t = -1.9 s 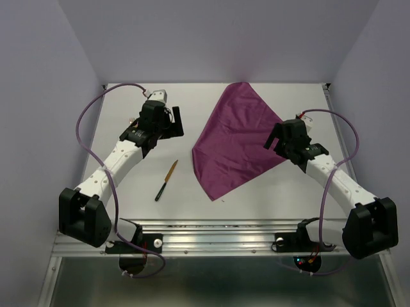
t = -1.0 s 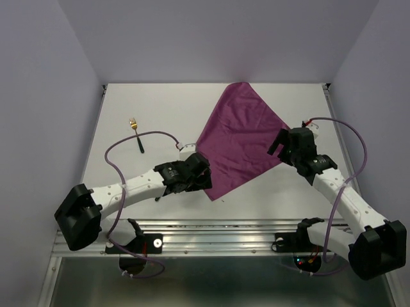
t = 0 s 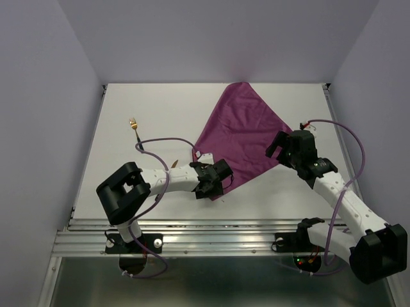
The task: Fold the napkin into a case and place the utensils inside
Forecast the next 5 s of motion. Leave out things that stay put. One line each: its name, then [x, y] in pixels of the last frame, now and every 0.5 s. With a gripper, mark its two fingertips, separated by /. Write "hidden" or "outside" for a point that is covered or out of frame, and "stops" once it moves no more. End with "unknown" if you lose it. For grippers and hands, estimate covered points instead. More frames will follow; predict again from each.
purple cloth napkin: [240, 141] [241, 141] [241, 141] [242, 141] [242, 141] [240, 141] [233, 146] stops
robot's left gripper: [206, 195]/[217, 194] [212, 193]/[212, 193] [193, 172]/[193, 172] [199, 178]/[199, 178] [210, 172]/[210, 172] [200, 160]/[200, 160] [199, 134]/[199, 134] [180, 150]/[188, 149] [174, 191]/[186, 186] [182, 191]/[190, 188] [187, 188]/[187, 188]
robot's right gripper: [268, 149]/[286, 158] [274, 151]/[294, 159] [284, 151]/[300, 162] [294, 146]/[305, 155] [293, 138]/[299, 144] [283, 147]/[291, 153] [281, 162]/[291, 172] [285, 153]/[300, 165] [282, 154]/[297, 166] stops

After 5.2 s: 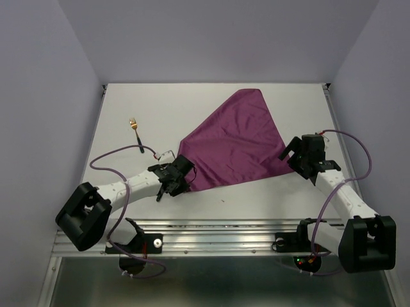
purple cloth napkin: [233, 146] [233, 146] [234, 146] [234, 145] [235, 145] [237, 145] [238, 146] [238, 146] [238, 145] [238, 145] [241, 144]
robot's left gripper: [183, 189]/[183, 189] [178, 192]/[186, 188] [182, 187]/[182, 187] [180, 179]/[180, 179] [180, 174]/[180, 174] [181, 172]/[181, 172] [184, 165]/[184, 165] stops
robot's right gripper: [281, 156]/[297, 168] [281, 156]/[296, 168] [287, 157]/[303, 170] [284, 166]/[297, 175] [286, 167]/[286, 167] [288, 167]/[288, 167] [286, 170]/[293, 175] [282, 174]/[292, 182] [281, 168]/[291, 176] [284, 168]/[288, 171] [288, 172]/[288, 172]

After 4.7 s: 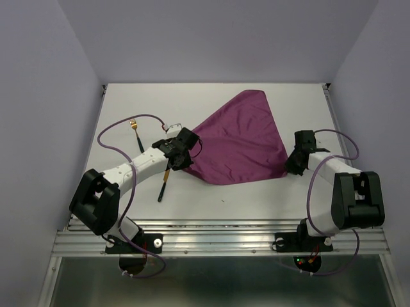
purple cloth napkin: [238, 144] [243, 144] [251, 130] [255, 121] [307, 156] [325, 166] [298, 147] [263, 141] [230, 134] stops
robot's left gripper: [184, 164]/[184, 164] [185, 160]/[185, 160] [185, 115]/[185, 115] [168, 83]/[168, 83] [126, 86]/[126, 86] [186, 108]/[186, 108] [176, 108]/[176, 108] [162, 99]/[162, 99] [182, 132]/[184, 131] [189, 143]/[200, 140] [198, 137]/[209, 134]
robot's right gripper: [287, 170]/[287, 170] [291, 168]/[291, 168] [313, 119]/[313, 119] [353, 76]/[353, 76] [392, 91]/[392, 91] [326, 105]/[326, 105] [269, 78]/[269, 78] [261, 63]/[261, 63] [274, 147]/[274, 147] [276, 146]/[276, 146] [278, 148]/[278, 148]

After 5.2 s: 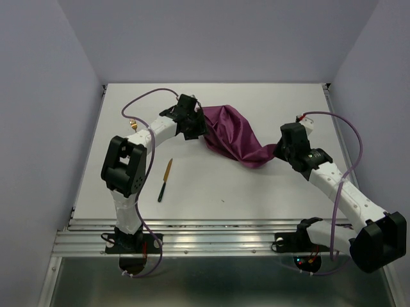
purple cloth napkin: [231, 136] [232, 136] [234, 134] [228, 92] [235, 116] [236, 129] [234, 128] [233, 128] [233, 128] [235, 123] [244, 112]
robot's left gripper: [199, 138]/[209, 134] [205, 139]/[206, 139] [205, 131]/[205, 131] [187, 54]/[187, 54] [195, 139]/[195, 139] [194, 146]/[194, 146] [187, 142]/[187, 142] [187, 142]/[187, 142] [187, 142]/[187, 142] [187, 132]/[187, 132] [178, 89]/[178, 89]
robot's right gripper: [278, 148]/[278, 148] [278, 149]/[278, 149] [282, 147]/[282, 147] [310, 81]/[310, 81] [288, 149]/[300, 161] [286, 158]/[300, 166] [284, 166]/[296, 173] [281, 168]/[291, 174] [285, 168]/[286, 169] [291, 148]/[291, 148] [319, 96]/[319, 96]

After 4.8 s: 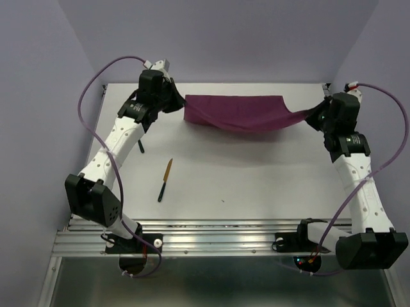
purple cloth napkin: [239, 113] [255, 110] [266, 132] [254, 146] [243, 153] [242, 147] [241, 155] [241, 159] stops
robot's left gripper: [185, 102]/[185, 102] [164, 75]/[164, 75] [159, 77]/[159, 77] [182, 92]/[182, 92] [188, 105]/[188, 105] [189, 101]/[189, 101] [186, 121]/[186, 121] [195, 152]/[195, 152] [196, 151]/[196, 151] [192, 156]/[192, 156] [191, 163]/[191, 163]
robot's right gripper: [308, 111]/[308, 111] [351, 77]/[351, 77] [396, 86]/[396, 86] [335, 100]/[335, 100] [306, 108]/[306, 108] [296, 101]/[296, 101] [297, 132]/[297, 132] [296, 163]/[296, 163] [299, 161]/[299, 161] [302, 164]/[302, 164] [301, 169]/[301, 169]

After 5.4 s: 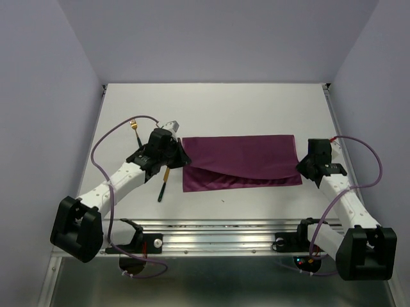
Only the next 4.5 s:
robot's left gripper: [190, 161]/[190, 161] [190, 167]/[190, 167] [192, 168]/[192, 168] [192, 167]/[192, 167] [193, 168]/[193, 168] [190, 149]/[203, 148] [204, 140]/[213, 138] [210, 141]/[218, 139] [209, 147]/[217, 145] [209, 148]/[217, 146]
robot's right gripper: [302, 169]/[302, 169] [302, 169]/[302, 169] [302, 169]/[302, 169] [303, 168]/[303, 168] [302, 169]/[302, 169] [296, 151]/[304, 158] [278, 135]/[279, 136] [244, 140]/[245, 140] [248, 139]/[249, 139] [281, 140]/[282, 140]

